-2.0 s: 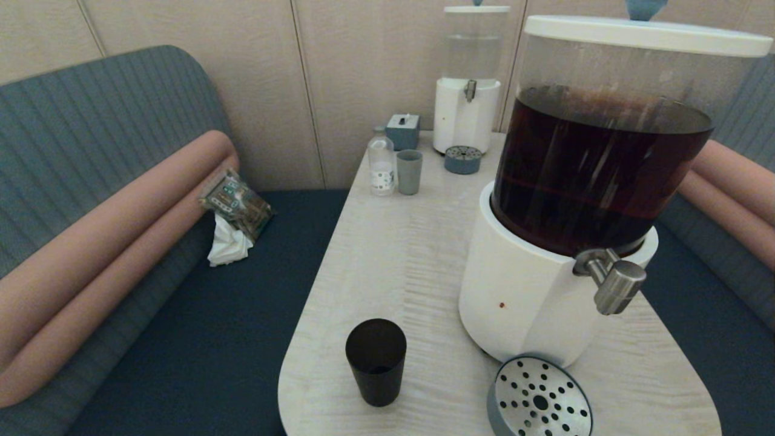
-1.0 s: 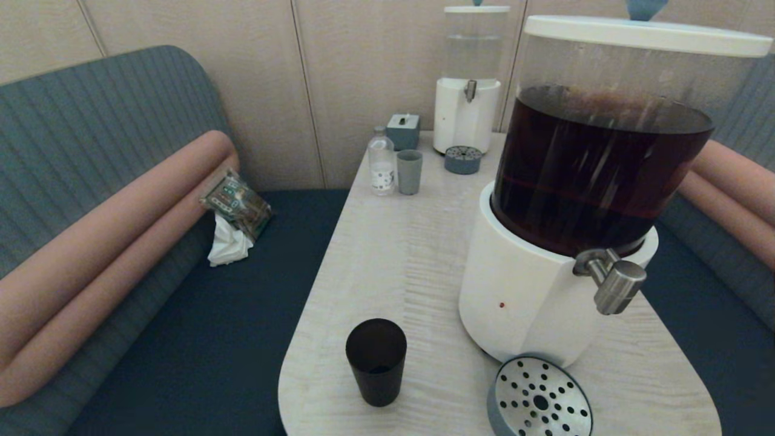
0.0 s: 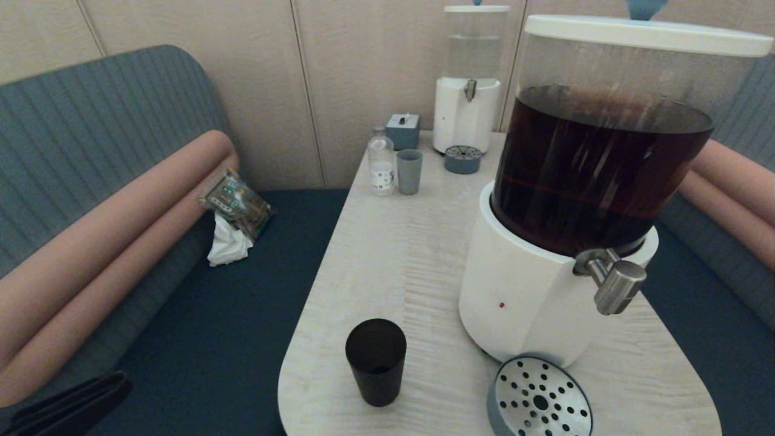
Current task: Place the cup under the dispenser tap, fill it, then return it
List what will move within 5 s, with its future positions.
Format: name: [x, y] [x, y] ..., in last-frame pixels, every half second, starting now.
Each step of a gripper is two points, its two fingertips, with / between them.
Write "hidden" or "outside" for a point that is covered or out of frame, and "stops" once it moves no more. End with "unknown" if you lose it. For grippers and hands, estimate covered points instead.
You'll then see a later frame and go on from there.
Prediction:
robot's left gripper: [118, 373]/[119, 375] [142, 358]/[155, 380] [190, 315]/[204, 374] [224, 304]/[246, 371] [251, 307]/[273, 373] [292, 353]/[297, 432] [303, 348]/[308, 419] [331, 345]/[339, 416] [343, 336]/[353, 402] [357, 322]/[372, 384] [367, 313]/[387, 369]

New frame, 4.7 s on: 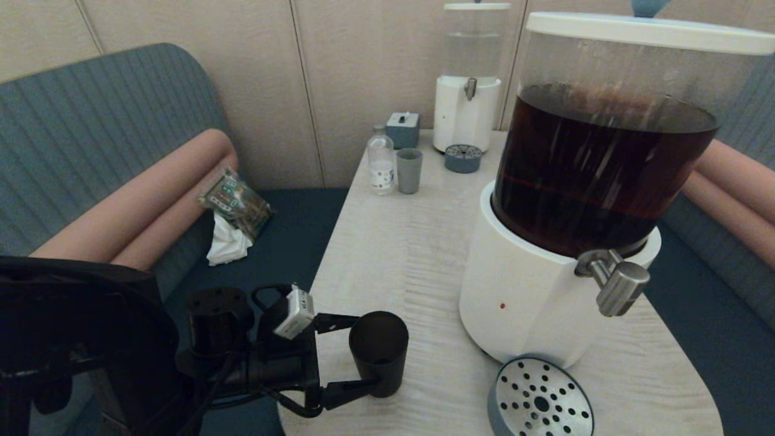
black plastic cup: [379, 352] [380, 341] [379, 333] [375, 329] [354, 320] [394, 341] [434, 363] [474, 382] [506, 369] [526, 366] [542, 366]
robot's left gripper: [363, 318]/[381, 377] [368, 308]/[390, 362] [370, 307]/[390, 350] [372, 316]/[385, 344] [349, 307]/[366, 335] [388, 306]/[407, 338] [421, 331]/[439, 370] [467, 358]/[485, 405] [496, 345]/[515, 389] [513, 344]/[532, 388] [529, 342]/[549, 385]

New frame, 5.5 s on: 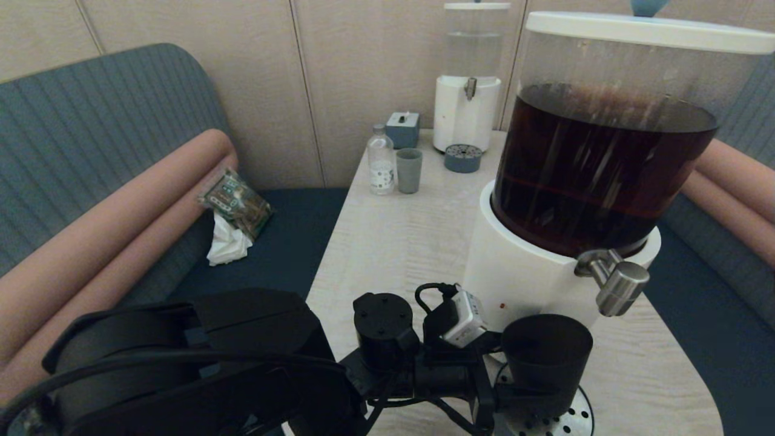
black plastic cup: [545, 366] [551, 367] [550, 368] [550, 367] [548, 362] [547, 358] [547, 357] [557, 362] [570, 367] stops
robot's left gripper: [533, 340]/[553, 382] [539, 341]/[559, 383] [538, 343]/[558, 384] [537, 341]/[558, 382] [536, 336]/[557, 376] [535, 334]/[557, 373] [535, 334]/[557, 373] [532, 329]/[561, 379] [529, 325]/[565, 388] [526, 323]/[565, 392] [517, 328]/[559, 406]

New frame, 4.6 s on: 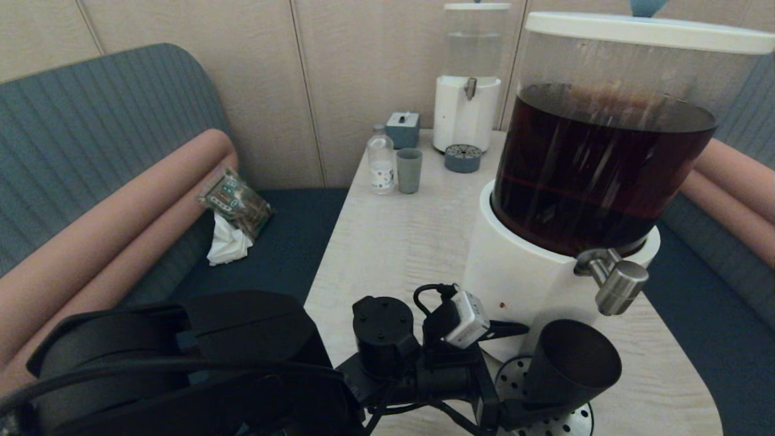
robot's left gripper: [523, 324]/[563, 394] [514, 327]/[556, 407] [455, 319]/[500, 401] [371, 251]/[429, 303] [216, 160]/[278, 160] [64, 127]/[93, 114] outside outside outside outside outside

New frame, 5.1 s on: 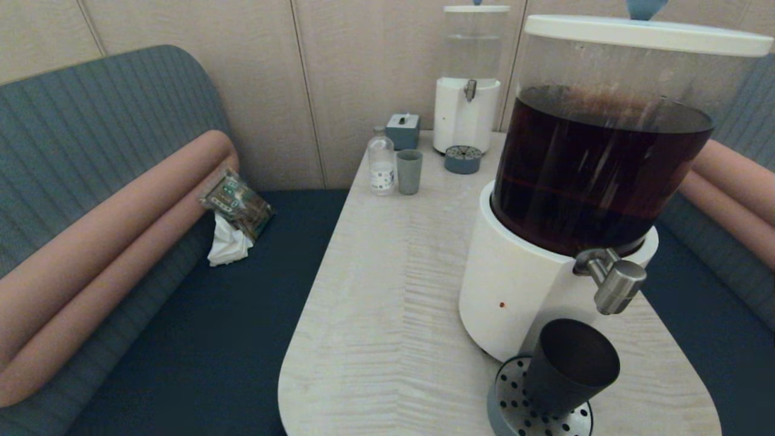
robot's right gripper: outside outside outside outside outside outside [759, 240]/[760, 240] [701, 234]/[702, 234] [679, 266]/[680, 265] [660, 271]/[661, 271] [647, 272]/[648, 271]

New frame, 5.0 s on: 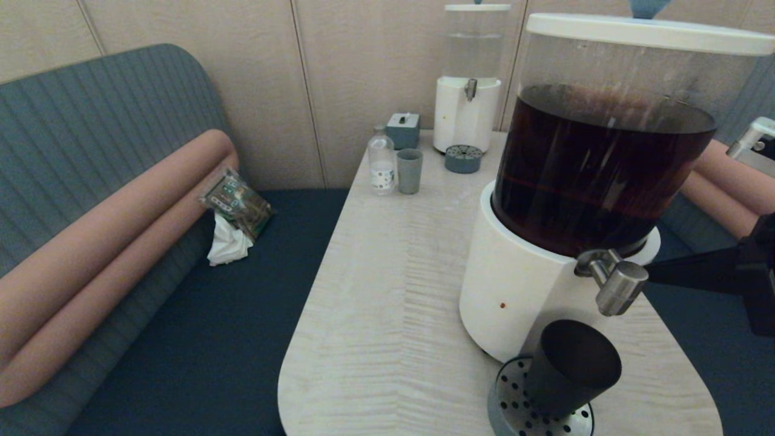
robot's right gripper: [647, 272]/[648, 271] [635, 270]/[636, 269] [622, 263]/[623, 262] [611, 264]/[612, 263] [601, 259]/[602, 258] [596, 258]/[597, 256] [618, 241]/[619, 240] [693, 250]/[694, 249] outside [752, 214]/[752, 212] outside

